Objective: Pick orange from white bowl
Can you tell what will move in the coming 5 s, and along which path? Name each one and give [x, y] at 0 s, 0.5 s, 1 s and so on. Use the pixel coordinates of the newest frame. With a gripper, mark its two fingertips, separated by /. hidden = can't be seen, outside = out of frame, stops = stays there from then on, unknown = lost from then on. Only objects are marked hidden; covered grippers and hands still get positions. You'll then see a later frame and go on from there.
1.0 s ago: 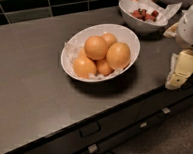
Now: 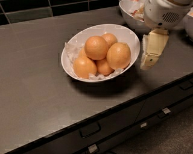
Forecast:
robot gripper: [144, 68]/[135, 17] [132, 61]/[121, 13] [130, 63]/[122, 19] [129, 66]/[124, 28] [124, 63]/[122, 33] [121, 61]/[119, 38] [119, 60]/[118, 40] [118, 62]/[116, 41] [116, 63]/[115, 42] [116, 64]/[114, 43] [115, 66]/[114, 44]

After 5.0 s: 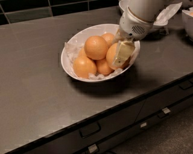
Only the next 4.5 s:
large orange: [118, 57] [118, 56] [119, 56] [119, 56] [118, 57] [118, 57] [117, 57] [117, 56] [118, 52] [119, 48]
robot gripper: [115, 66]/[114, 44] [116, 67]/[114, 45] [116, 68]/[115, 45] [116, 69]/[115, 46] [115, 70]/[115, 47] [115, 70]/[115, 47] [115, 70]/[114, 47] [115, 69]/[114, 45] [116, 66]/[114, 41] [117, 63]/[114, 36]

